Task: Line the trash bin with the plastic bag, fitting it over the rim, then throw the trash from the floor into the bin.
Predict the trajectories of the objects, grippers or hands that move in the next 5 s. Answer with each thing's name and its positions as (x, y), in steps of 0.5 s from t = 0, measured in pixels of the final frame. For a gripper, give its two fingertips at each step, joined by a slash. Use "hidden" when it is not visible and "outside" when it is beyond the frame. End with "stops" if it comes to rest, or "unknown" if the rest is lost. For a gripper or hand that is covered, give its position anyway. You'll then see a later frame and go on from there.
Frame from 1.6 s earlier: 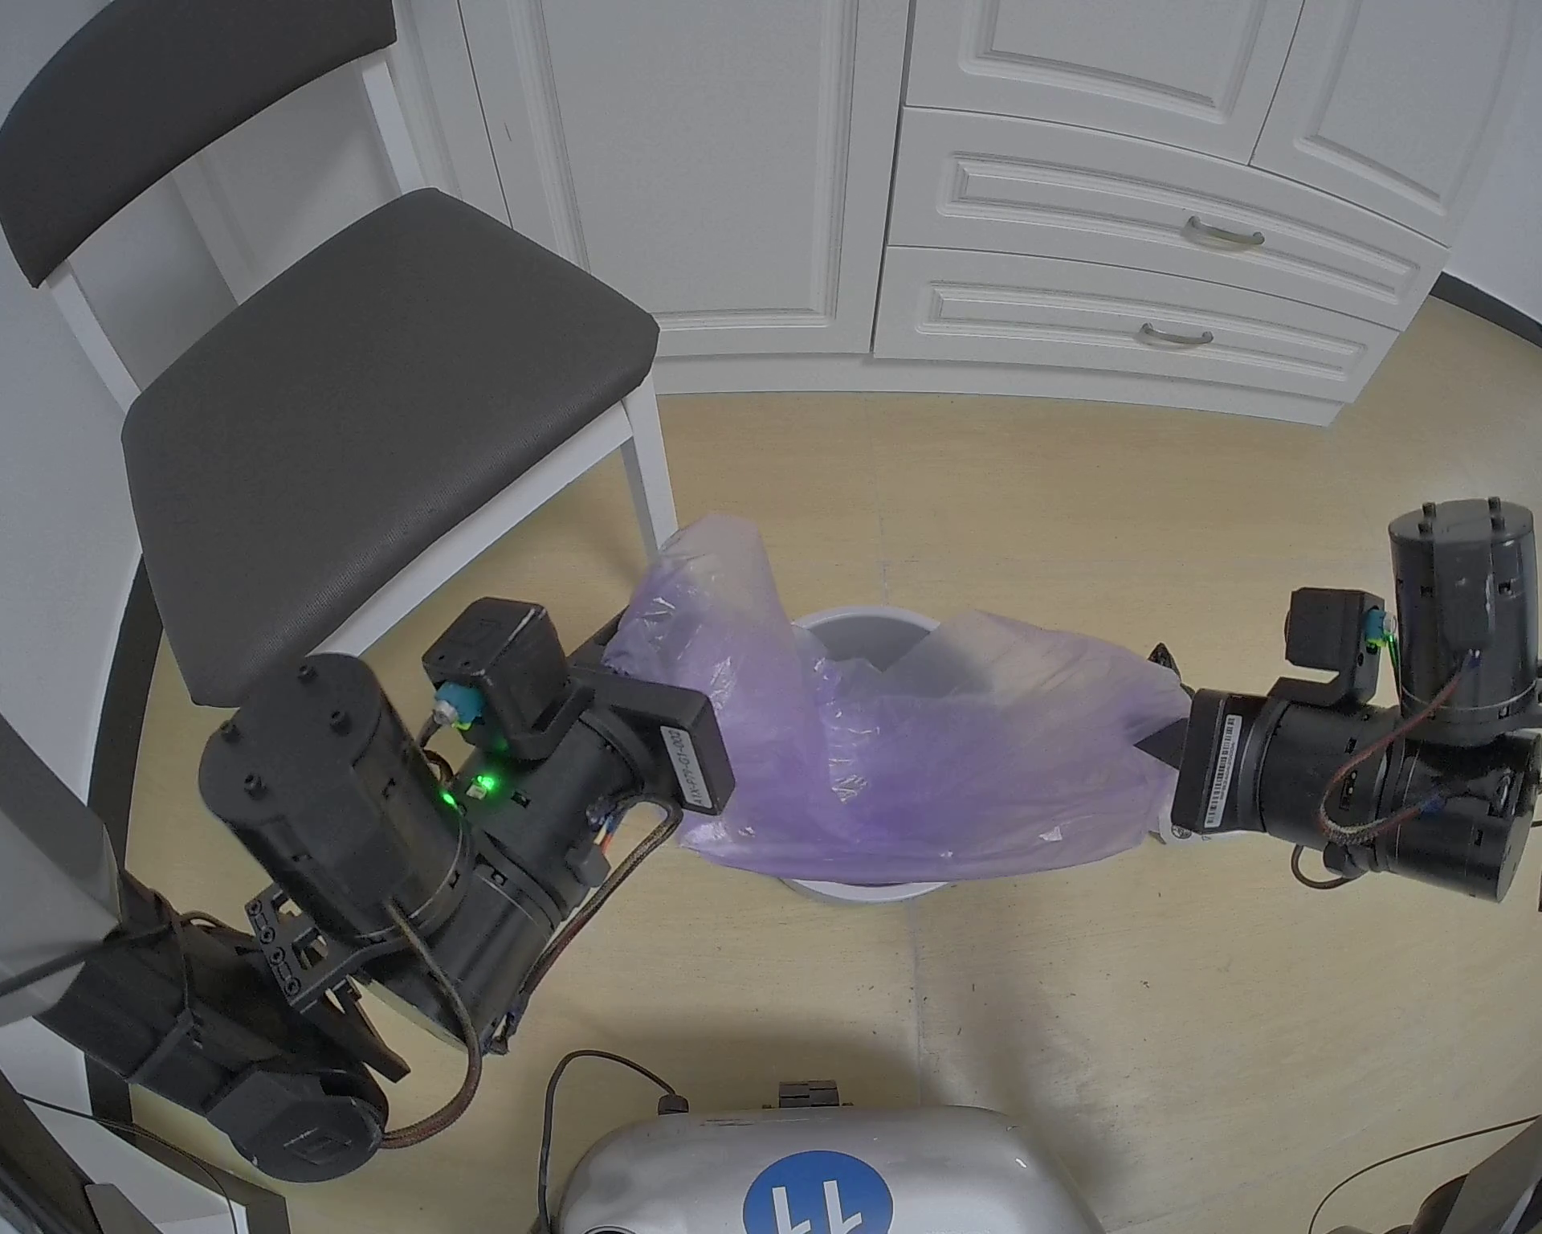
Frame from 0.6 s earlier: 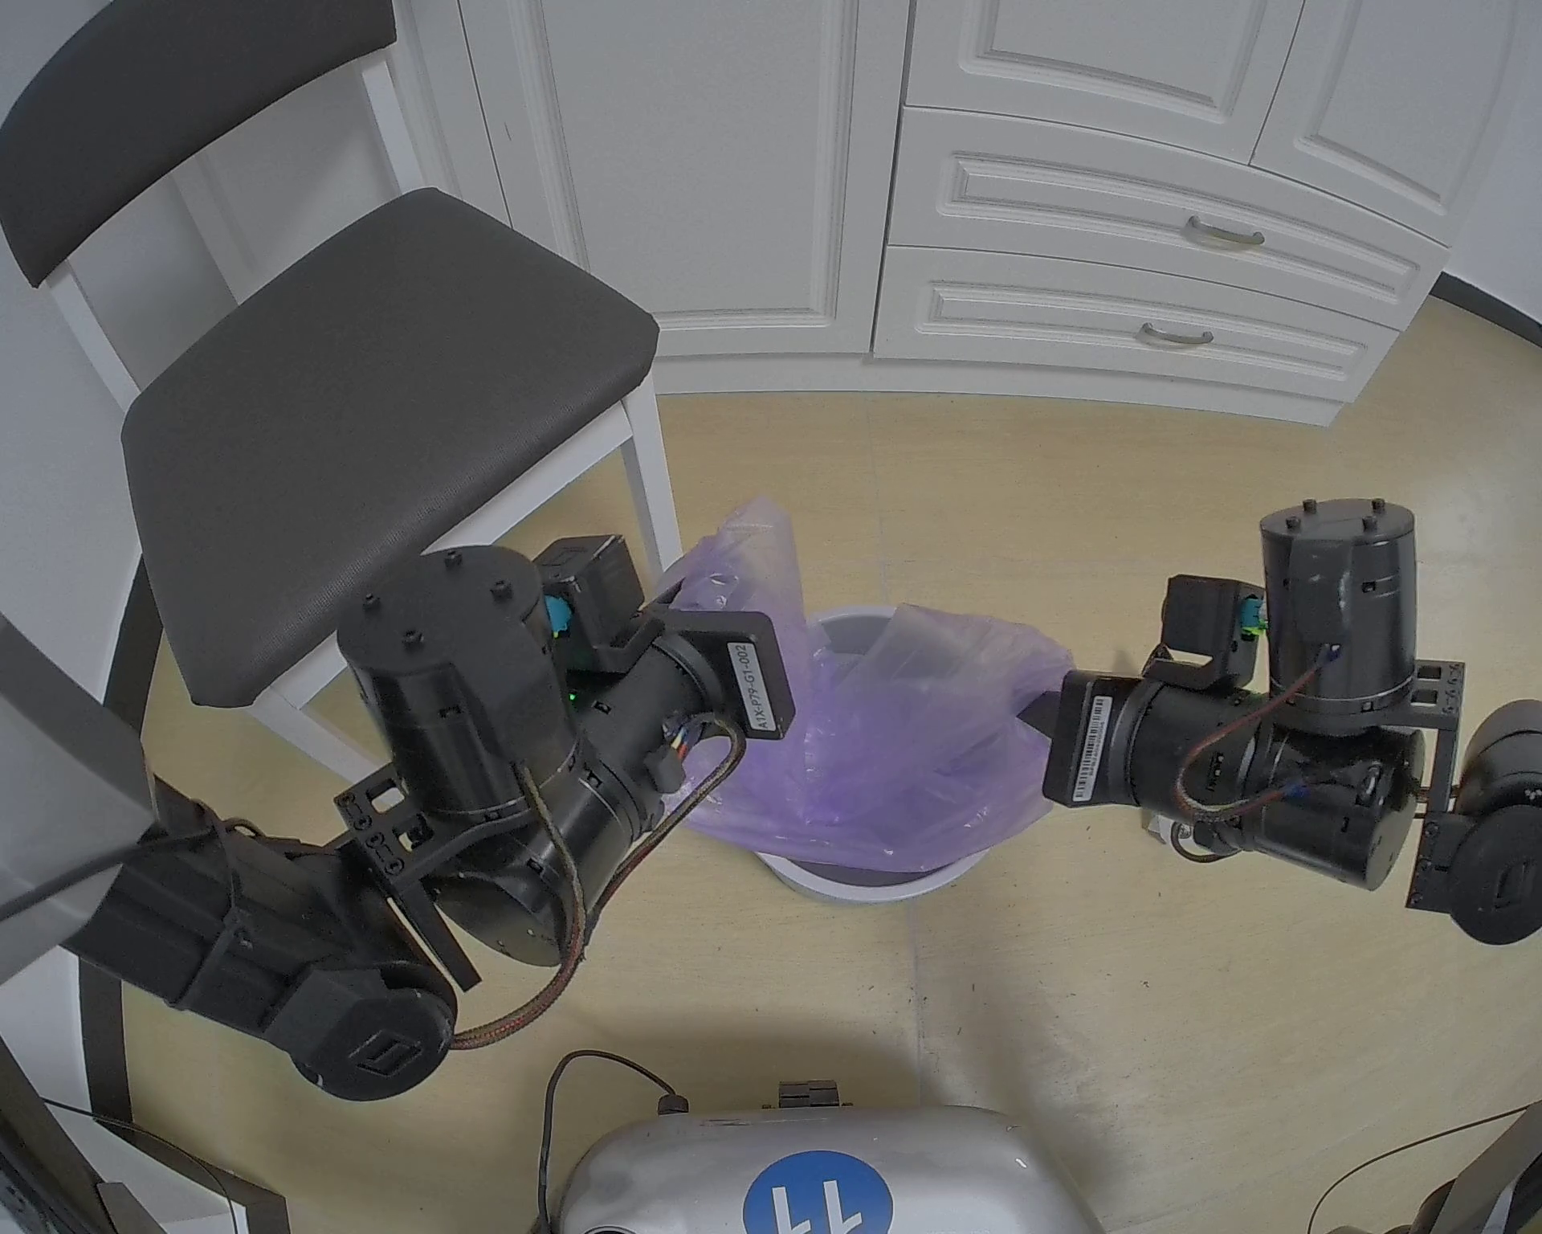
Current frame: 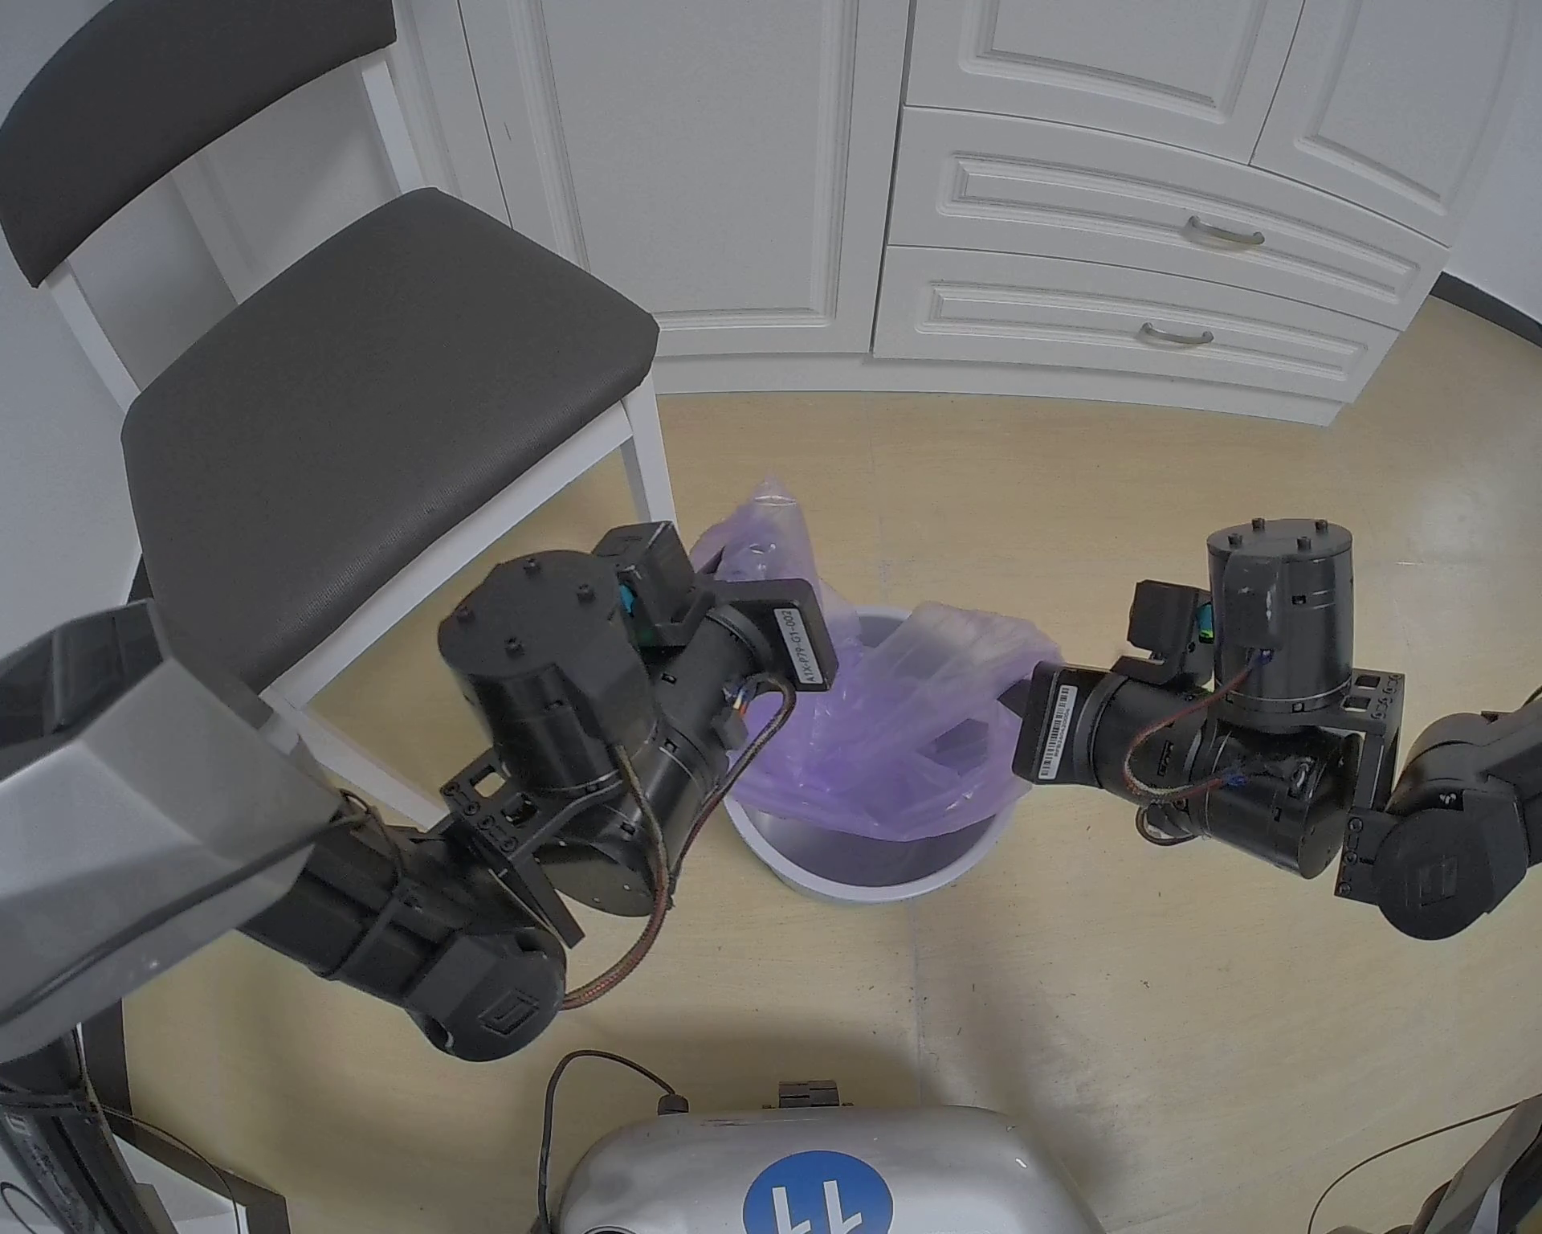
purple plastic bag: (867, 701) (872, 718) (876, 734) (879, 746) (878, 742) (877, 738) (858, 736) (845, 743) (879, 763) (880, 771) (877, 776)
robot's left gripper: (768, 542)/(777, 541) (826, 596)/(835, 595) (849, 671)/(857, 670) (835, 681)/(842, 679) (930, 670)/(938, 668) (876, 677)/(882, 674) (749, 631)/(754, 628) (756, 636)/(761, 633) (752, 679)/(759, 678) (671, 642)/(678, 643) (643, 693)/(650, 695)
robot's right gripper: (1002, 689)/(1008, 689) (1022, 668)/(1029, 668) (998, 700)/(1004, 701) (993, 698)/(999, 698) (1052, 638)/(1059, 639) (1036, 647)/(1043, 648) (910, 644)/(916, 646) (910, 683)/(915, 685) (1007, 701)/(1013, 701) (1106, 739)/(1111, 737) (1132, 790)/(1137, 787)

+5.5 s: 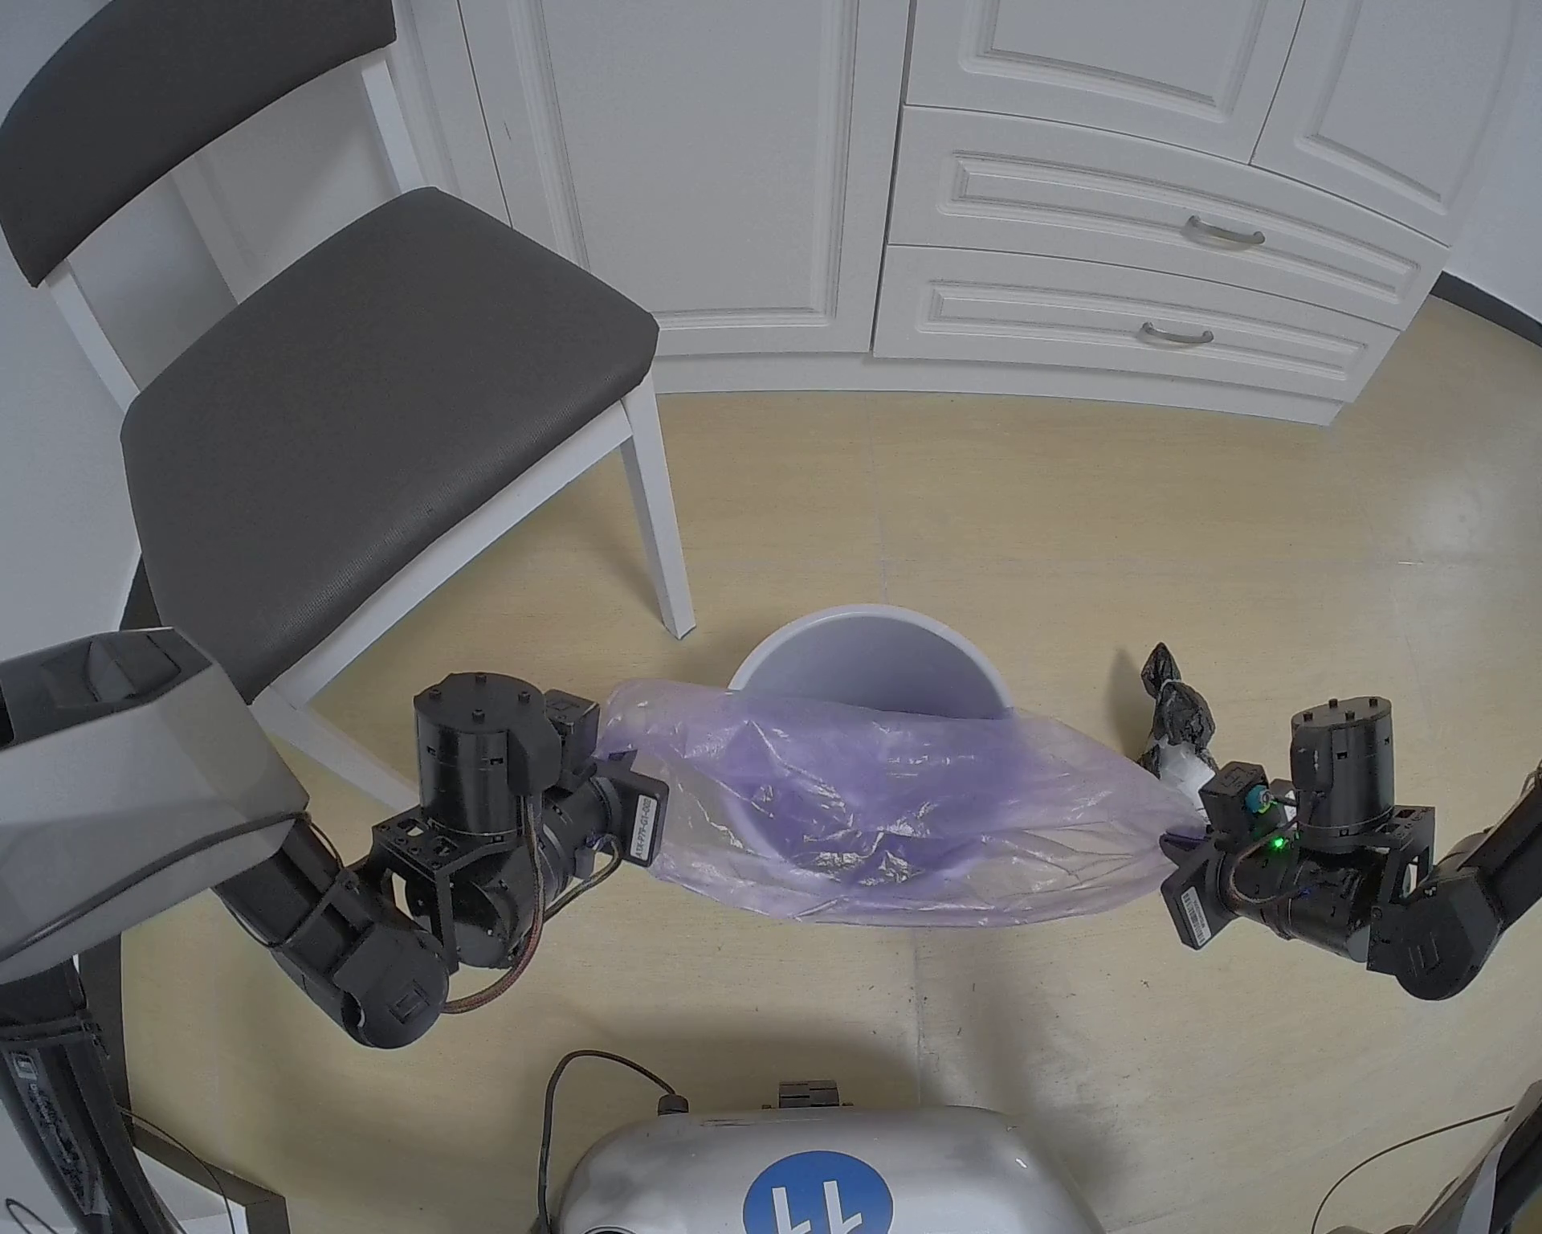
robot's left gripper: (626, 746)/(633, 748) (604, 771)/(612, 774) (622, 791)/(629, 793) (696, 778)/(703, 779) (678, 696)/(685, 696) (676, 746)/(682, 747) (665, 758)/(671, 759) (666, 751)/(673, 752) (671, 747)/(678, 748) stops
robot's right gripper: (1167, 842)/(1172, 838) (1187, 847)/(1192, 842) (1171, 869)/(1175, 865) (1115, 866)/(1120, 862) (1092, 817)/(1097, 813) (1096, 857)/(1100, 853) (1095, 878)/(1099, 875) (1092, 884)/(1096, 880) (1058, 919)/(1146, 845) (1064, 910)/(1143, 827) (1093, 904)/(1155, 808)

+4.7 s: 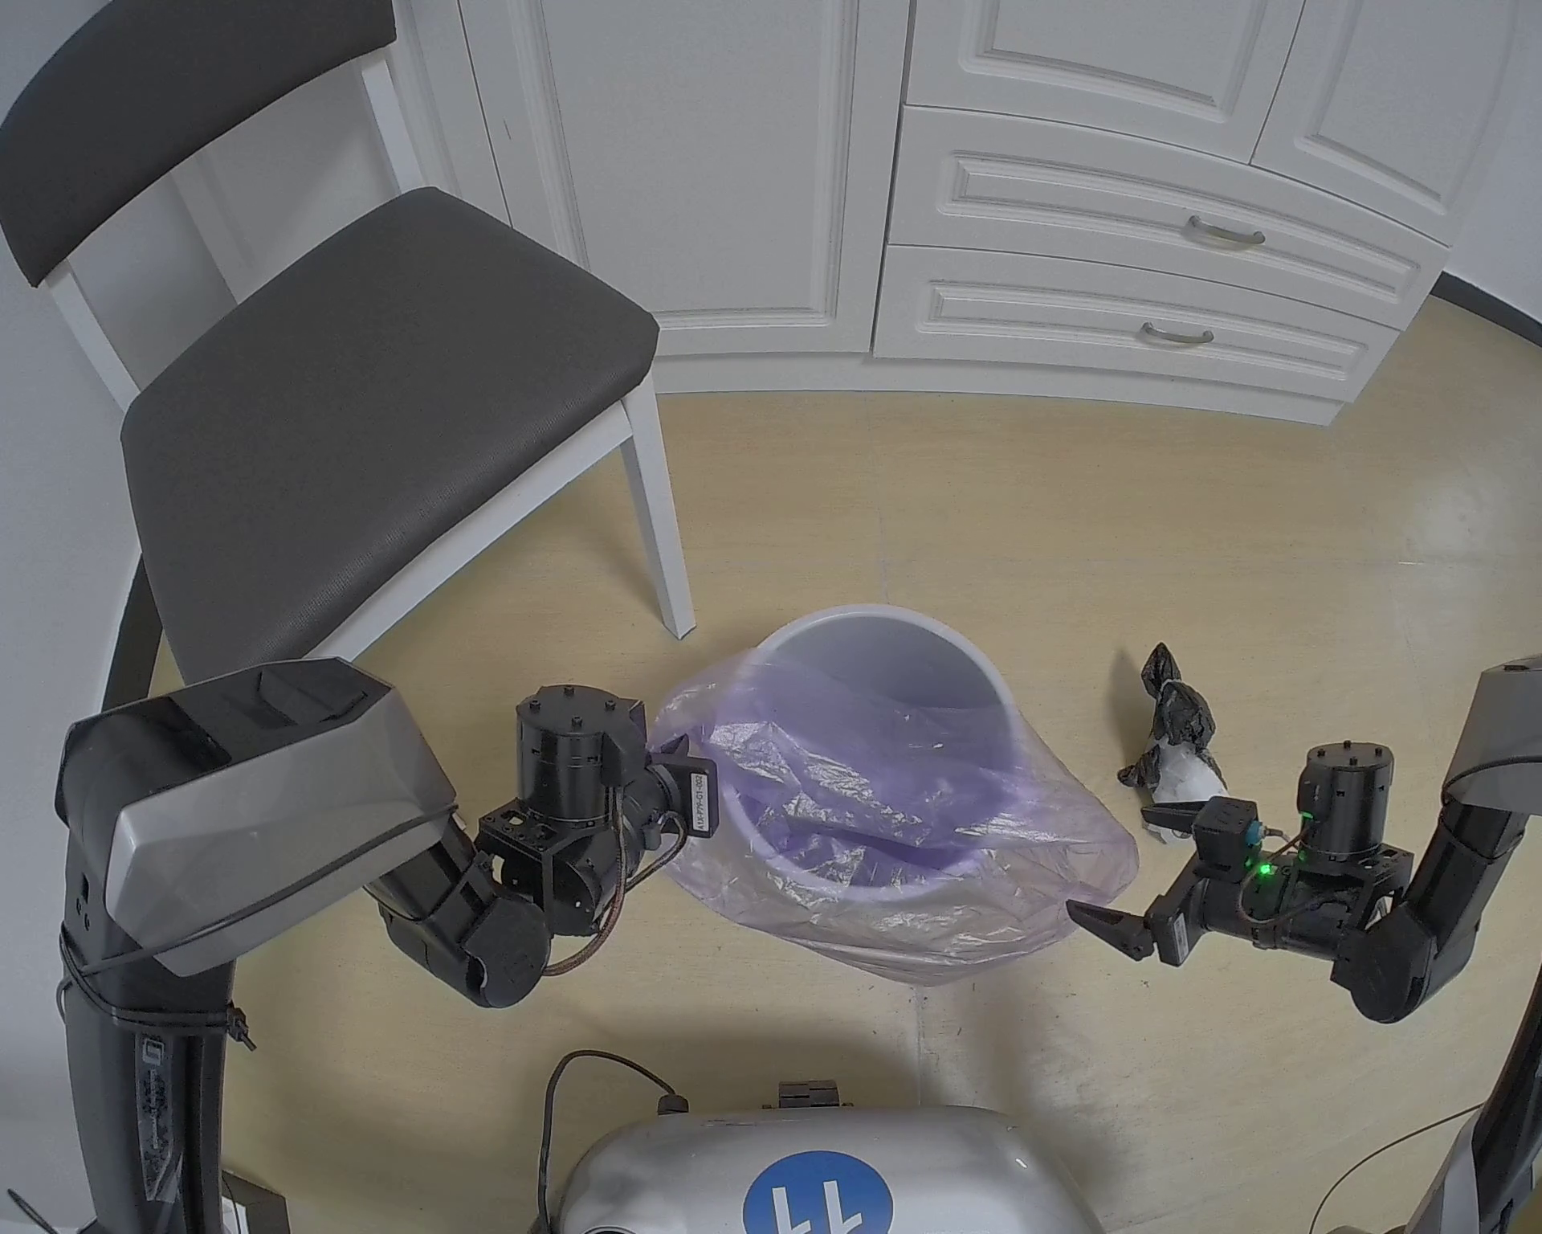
purple plastic bag: (882, 819) (880, 818) (878, 816) (878, 816) (884, 821) (885, 816) (886, 812) (887, 789) (888, 755) (891, 728) (899, 728)
robot's left gripper: (677, 746)/(684, 747) (679, 743)/(685, 743) (682, 746)/(689, 747) (683, 752)/(689, 752) (628, 744)/(739, 758) (615, 741)/(733, 754) (612, 742)/(730, 756) (609, 742)/(727, 757) (603, 744)/(724, 768) (589, 699)/(718, 727) (637, 708)/(772, 744)
robot's right gripper: (1073, 909)/(1144, 819) (1102, 886)/(1165, 793) (1072, 810)/(1160, 742) (992, 797)/(1103, 737) (954, 805)/(1066, 739) (915, 888)/(1021, 812) (903, 855)/(1008, 795) (953, 788)/(959, 785) (935, 684)/(941, 682) (919, 545)/(924, 544) (863, 587)/(971, 572)

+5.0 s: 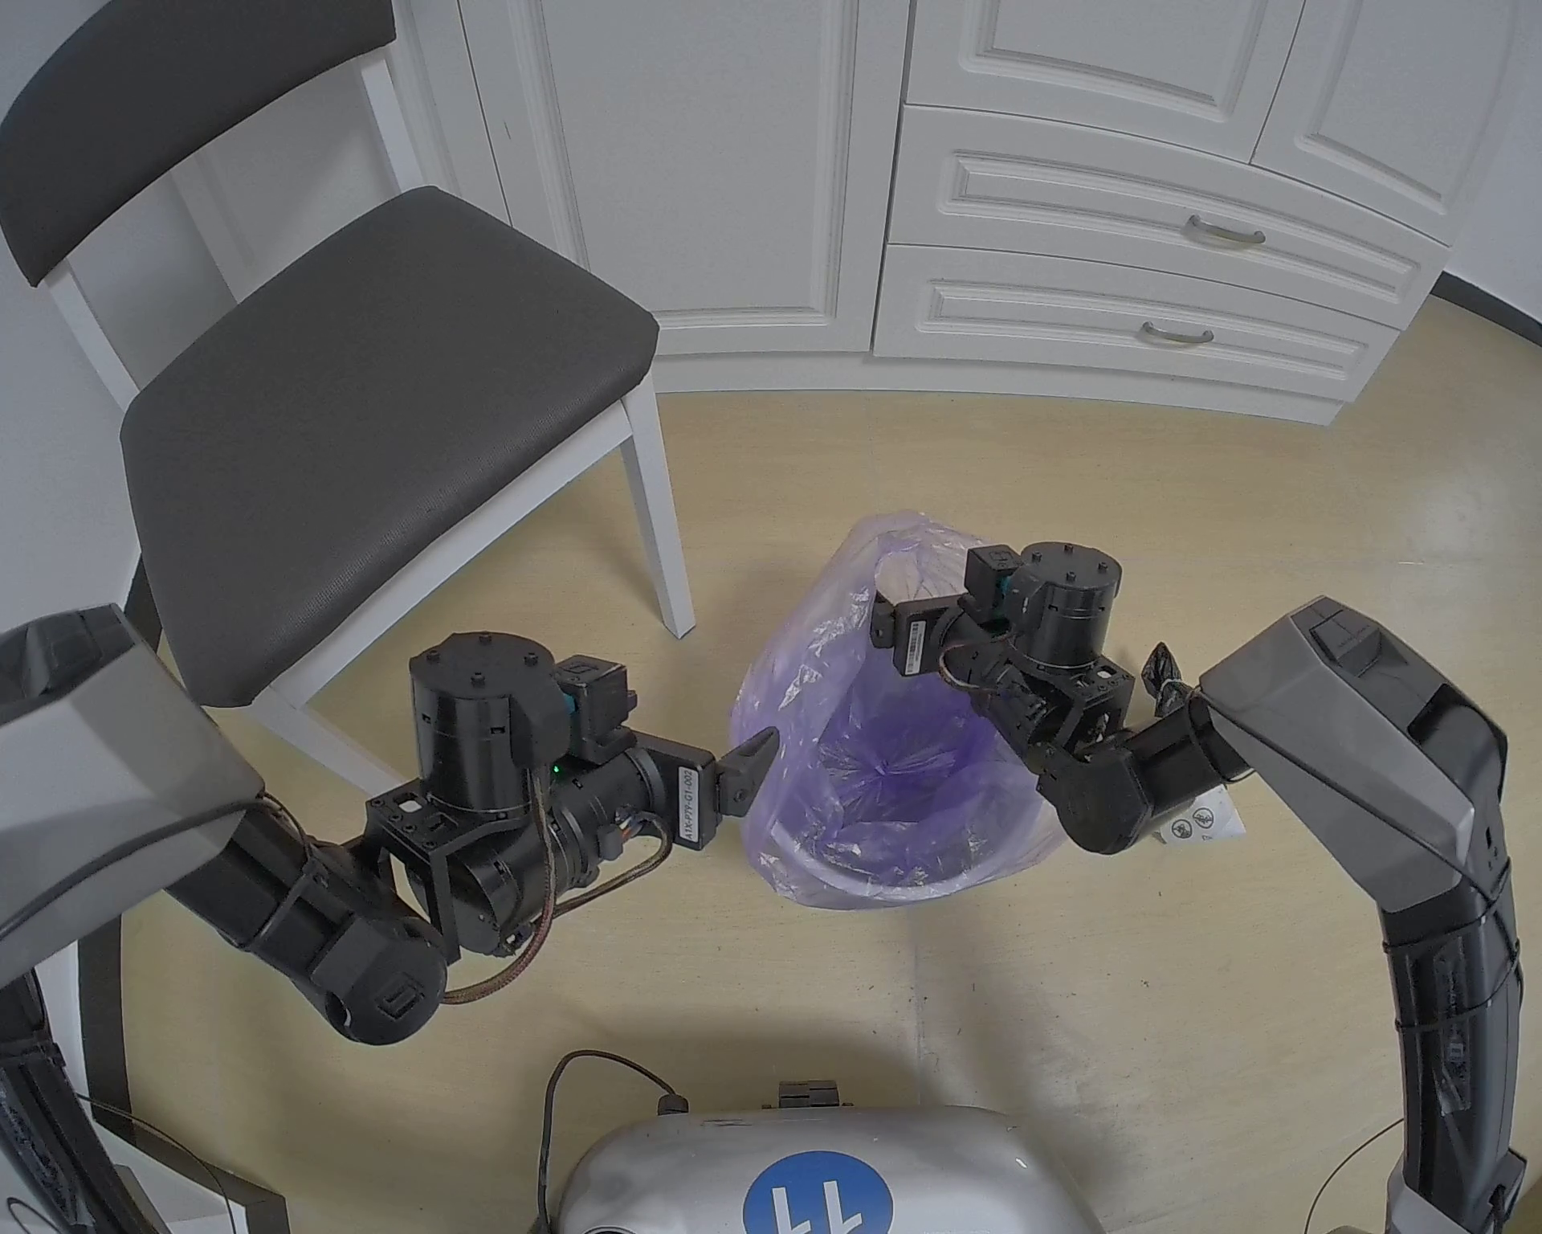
robot's left gripper: (637, 708)/(772, 744) (707, 719)/(849, 757) (711, 732)/(852, 776) (720, 741)/(859, 783) (698, 741)/(830, 777) (622, 701)/(746, 725) (638, 695)/(768, 722) (654, 699)/(788, 728) (659, 701)/(792, 733) stops
robot's right gripper: (863, 587)/(971, 572) (870, 604)/(987, 602) (841, 610)/(958, 614) (828, 570)/(941, 588) (936, 578)/(1051, 571) (997, 623)/(1107, 600) (997, 625)/(1109, 601) (982, 641)/(1096, 611) (982, 665)/(1097, 627) (980, 671)/(1094, 633) (989, 695)/(1104, 648)

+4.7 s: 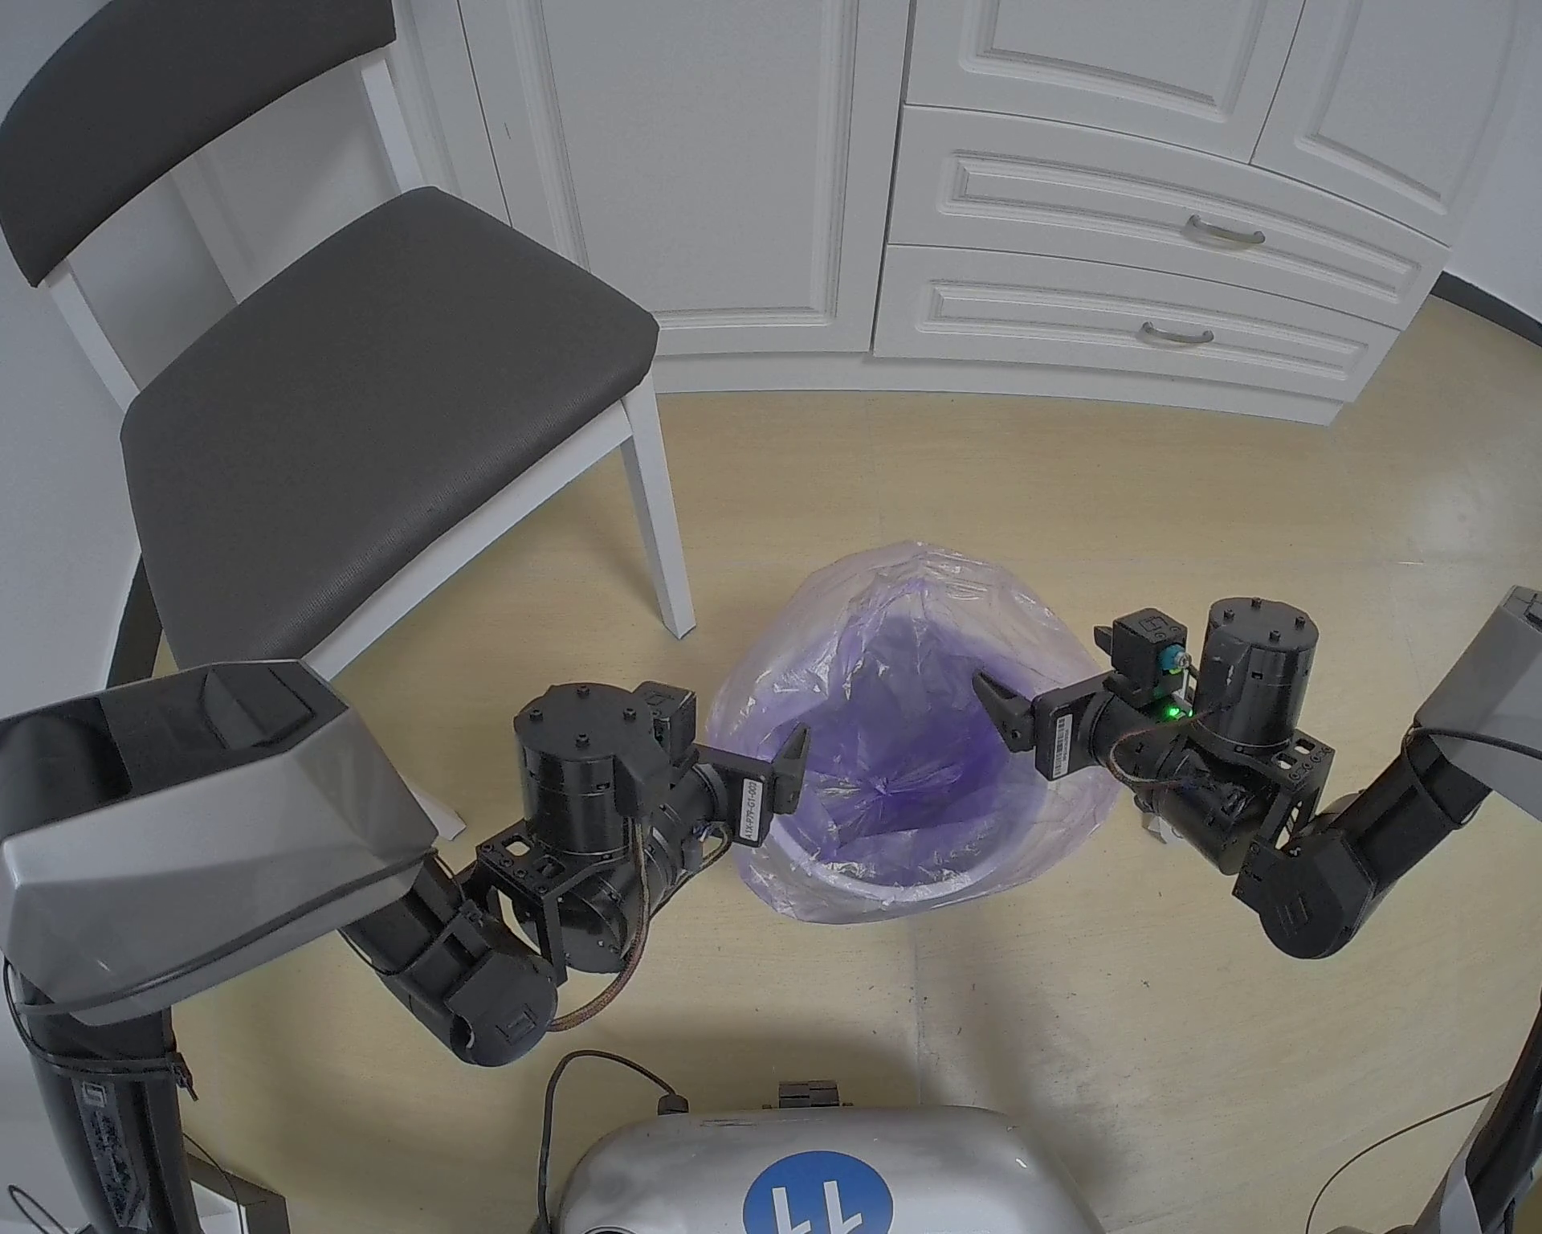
purple plastic bag: (911, 738) (911, 738) (911, 738) (910, 738) (909, 738) (911, 738) (903, 735) (896, 742) (890, 766) stops
robot's left gripper: (665, 704)/(800, 737) (668, 702)/(803, 742) (685, 692)/(816, 729) (692, 676)/(825, 708) (699, 696)/(824, 729) (682, 668)/(801, 683) (654, 640)/(768, 648) (629, 633)/(738, 631) (619, 695)/(724, 697) (607, 693)/(716, 699) (632, 666)/(757, 685)
robot's right gripper: (981, 677)/(1095, 637) (988, 693)/(1103, 649) (993, 698)/(1100, 682) (960, 673)/(1074, 657) (935, 717)/(1047, 697) (991, 657)/(1098, 649) (1030, 630)/(1132, 629) (1027, 625)/(1122, 635) (1008, 632)/(1101, 647) (1019, 613)/(1113, 630) (1058, 669)/(1155, 668)

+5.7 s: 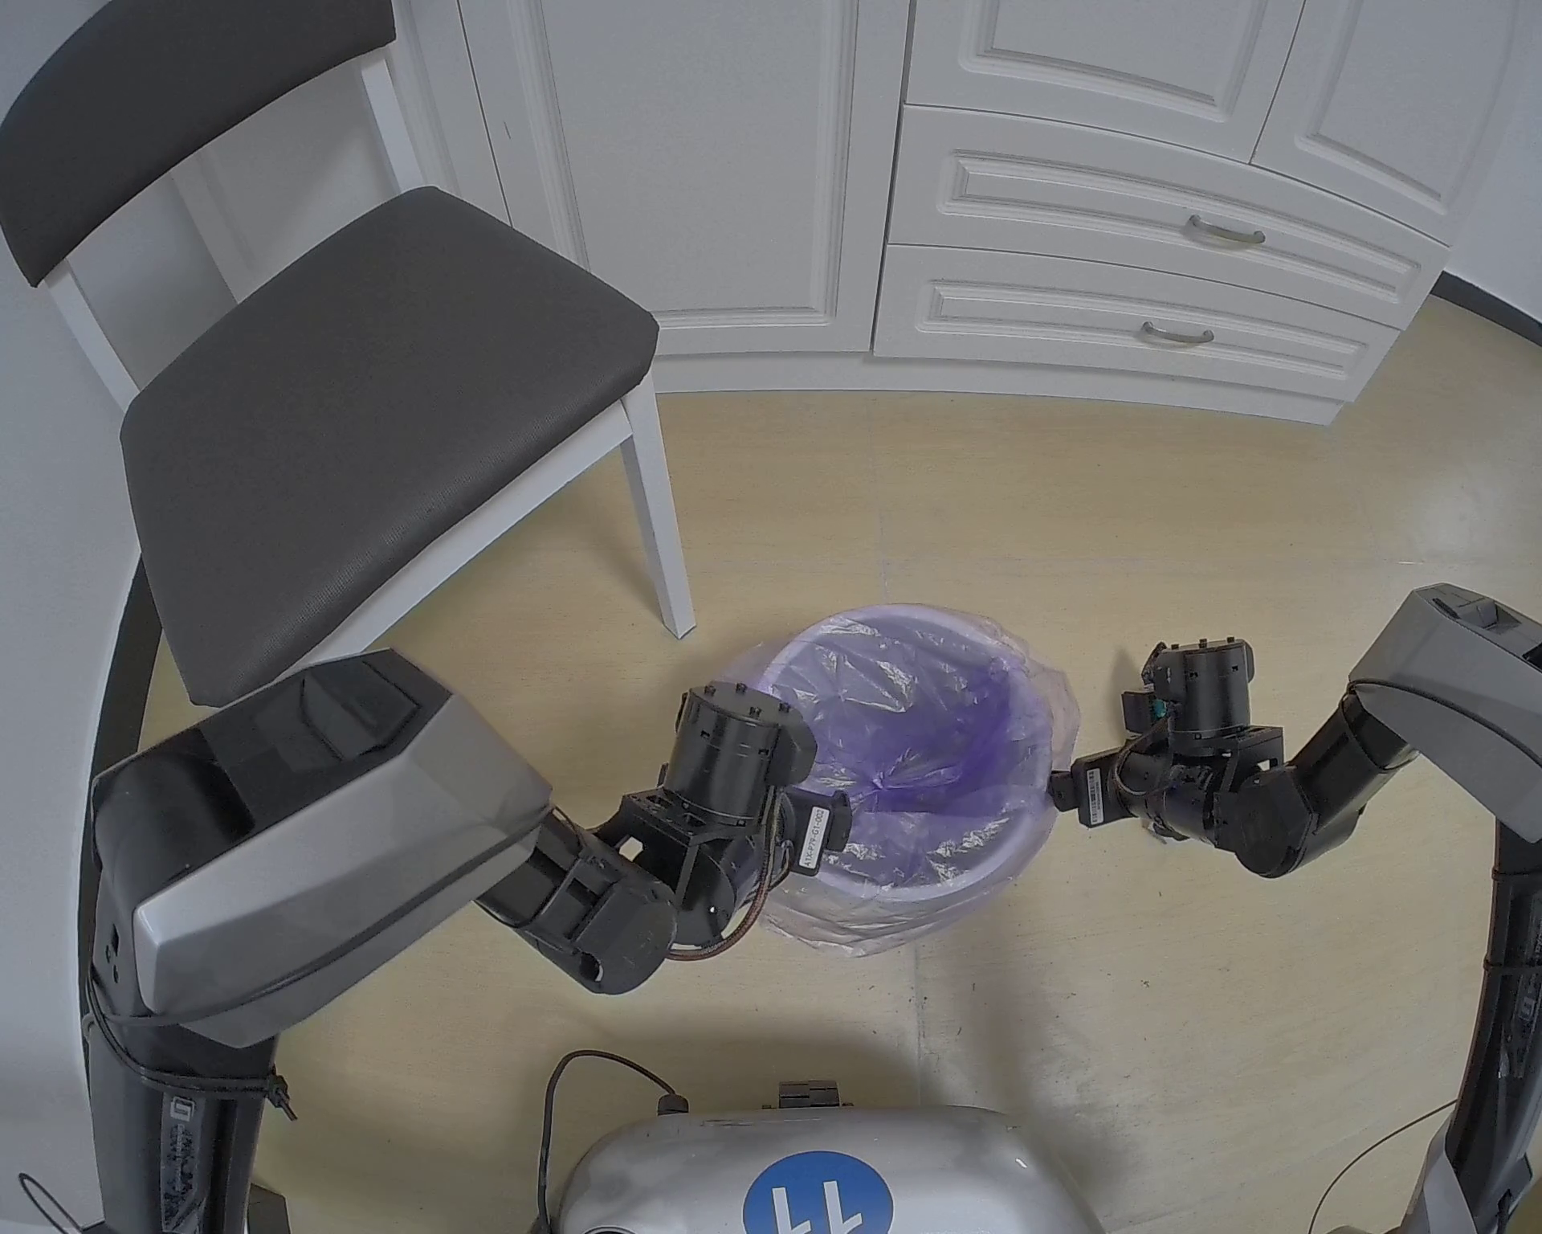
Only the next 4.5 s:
robot's left gripper: (714, 771)/(836, 803) (666, 766)/(788, 804) (683, 776)/(805, 818) (697, 785)/(820, 826) (694, 792)/(815, 836) (649, 833)/(758, 891) (654, 782)/(760, 805) (633, 780)/(735, 790) (627, 776)/(730, 785) (606, 776)/(712, 792)
robot's right gripper: (1046, 777)/(1141, 750) (1033, 722)/(1137, 693) (946, 752)/(1061, 726) (956, 851)/(1065, 795) (967, 861)/(1077, 796) (1021, 874)/(1118, 795) (1064, 841)/(1154, 776) (1032, 827)/(1122, 784) (1019, 836)/(1107, 805) (1047, 822)/(1134, 786)

